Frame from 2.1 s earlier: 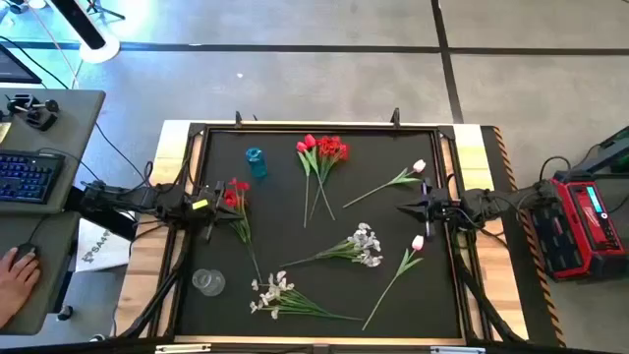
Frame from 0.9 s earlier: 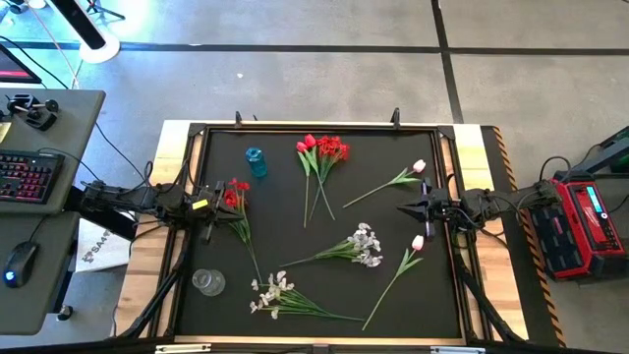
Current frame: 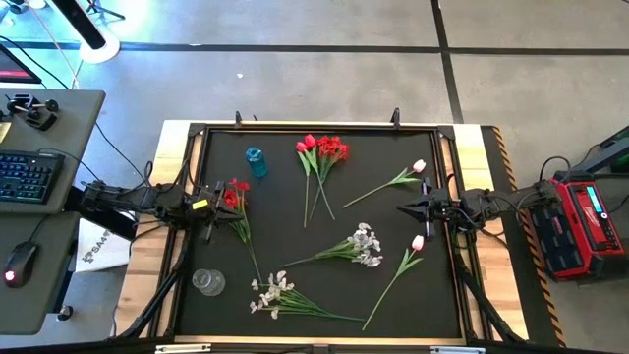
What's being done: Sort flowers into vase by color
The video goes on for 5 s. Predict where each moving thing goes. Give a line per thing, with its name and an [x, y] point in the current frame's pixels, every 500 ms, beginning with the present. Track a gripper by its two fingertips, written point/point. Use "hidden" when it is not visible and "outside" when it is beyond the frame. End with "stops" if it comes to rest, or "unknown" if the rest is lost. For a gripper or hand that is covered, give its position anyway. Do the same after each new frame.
left gripper: [244, 216]/[243, 219] [244, 216]/[243, 219] [241, 217]/[241, 220] [242, 195]/[243, 198] [242, 187]/[243, 190] [242, 185]/[243, 188] [241, 184]/[242, 188] [238, 184]/[240, 192] [237, 187]/[235, 199] [235, 191]/[230, 207] [237, 201]/[230, 213]
right gripper: [397, 206]/[397, 208] [397, 206]/[397, 208] [398, 204]/[398, 206] [417, 163]/[409, 175] [401, 180]/[395, 186] [391, 179]/[390, 183] [378, 178]/[377, 181] [363, 177]/[362, 180] [364, 182]/[363, 185] [364, 187]/[364, 191] [366, 189]/[366, 193]

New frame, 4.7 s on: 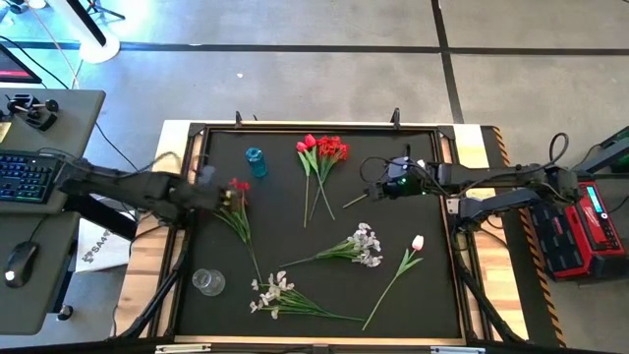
red flower bunch: [240, 216] [241, 216] [242, 216] [243, 213] [250, 202] [252, 160] [240, 112] [241, 90] [247, 95] [249, 109] [249, 122]
left gripper: [234, 193]/[228, 209] [240, 206]/[232, 216] [246, 220]/[236, 223] [246, 222]/[241, 223] [254, 215]/[250, 217] [252, 184]/[252, 188] [244, 134]/[246, 137] [245, 106]/[249, 109] [250, 106]/[254, 109] [254, 119]/[257, 122] [253, 132]/[260, 139]

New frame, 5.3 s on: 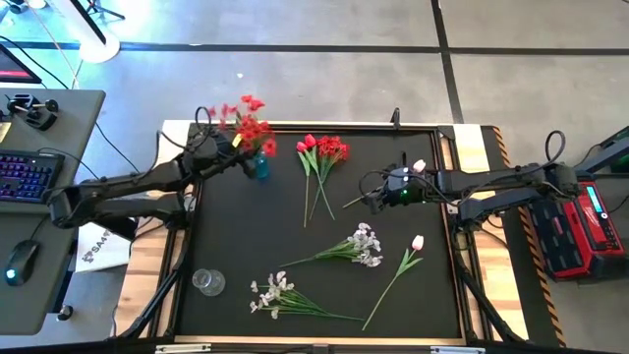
red flower bunch: [249, 130] [254, 123] [260, 118] [267, 119] stops
red flower bunch: [327, 164] [327, 164] [327, 164] [327, 164] [327, 164] [326, 160] [325, 156] [327, 141] [309, 146] [291, 161] [285, 166]
left gripper: [252, 139]/[261, 149] [244, 142]/[256, 155] [239, 147]/[252, 162] [245, 154]/[255, 171] [247, 159]/[257, 177] [248, 162]/[257, 180] [249, 166]/[258, 182] [257, 170]/[265, 187] [271, 178]/[273, 194] [285, 182]/[285, 199] [296, 181]/[298, 196]
right gripper: [360, 197]/[361, 201] [359, 197]/[360, 201] [358, 198]/[359, 202] [347, 189]/[351, 194] [321, 169]/[332, 175] [324, 168]/[332, 171] [327, 166]/[331, 168] [332, 157]/[335, 159] [318, 160]/[320, 163] [296, 173]/[297, 177] [293, 177]/[294, 181]

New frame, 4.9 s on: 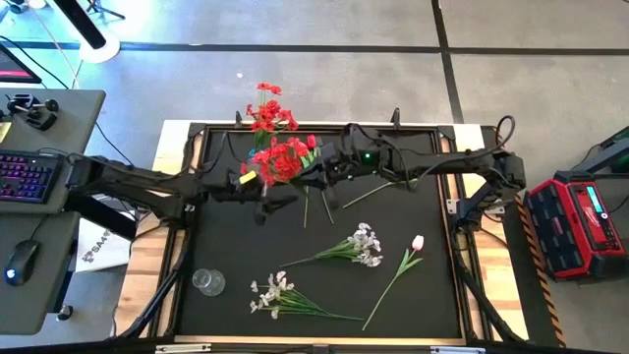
red flower bunch: [285, 166] [283, 167] [267, 155] [227, 134] [226, 121] [243, 119] [247, 121] stops
left gripper: [296, 180]/[298, 198] [299, 184]/[300, 190] [283, 171]/[285, 174] [244, 146]/[246, 149] [239, 133]/[242, 136] [249, 131]/[252, 134] [252, 135]/[256, 140] [247, 144]/[255, 156] [247, 156]/[255, 169] [250, 168]/[256, 181] [254, 174]/[259, 187]
right gripper: [293, 177]/[294, 181] [293, 175]/[295, 182] [309, 164]/[308, 176] [330, 154]/[326, 168] [335, 151]/[330, 164] [337, 150]/[332, 163] [343, 153]/[338, 166] [350, 157]/[345, 170] [367, 171]/[363, 184] [382, 176]/[384, 188] [380, 175]/[385, 183]

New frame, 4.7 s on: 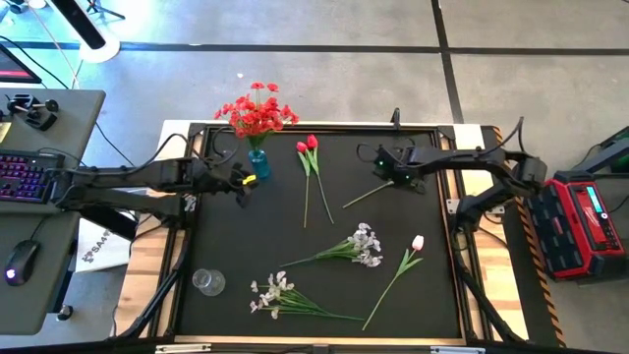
pale pink tulip: [395, 181] [381, 178] [367, 175] [332, 164] [317, 170] [316, 176] [315, 176] [314, 176] [296, 171] [261, 155] [246, 142]
left gripper: [253, 173]/[258, 186] [255, 175]/[260, 188] [258, 177]/[263, 191] [266, 177]/[271, 190] [287, 177]/[290, 189] [308, 175]/[312, 188] [318, 175]/[322, 185] [317, 180]/[318, 184] [299, 173]/[300, 177] [265, 156]/[267, 159] [248, 142]/[251, 145]
right gripper: [387, 176]/[393, 187] [376, 174]/[380, 181] [364, 172]/[367, 176] [332, 166]/[333, 170] [317, 172]/[317, 176] [316, 179]/[316, 183] [315, 181]/[316, 185] [318, 179]/[317, 186] [327, 174]/[323, 185] [335, 169]/[327, 179] [336, 168]/[328, 179]

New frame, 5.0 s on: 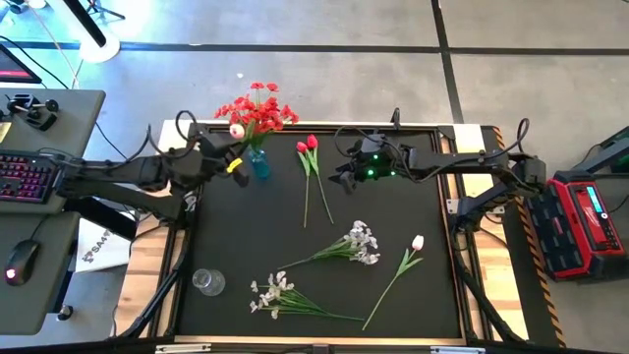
left gripper: [247, 142]/[250, 145] [241, 135]/[244, 138] [239, 130]/[242, 133] [250, 132]/[253, 135] [257, 134]/[261, 138] [255, 133]/[264, 143] [249, 134]/[260, 148] [243, 140]/[253, 156] [237, 158]/[245, 172] [243, 186]/[248, 199] [247, 200]/[252, 212]
right gripper: [336, 168]/[328, 179] [337, 165]/[329, 175] [338, 162]/[330, 172] [338, 162]/[330, 172] [338, 162]/[330, 172] [339, 163]/[331, 173] [342, 165]/[335, 175] [351, 187]/[344, 200] [357, 217]/[358, 230] [377, 246]/[388, 258] [392, 259]/[406, 268]

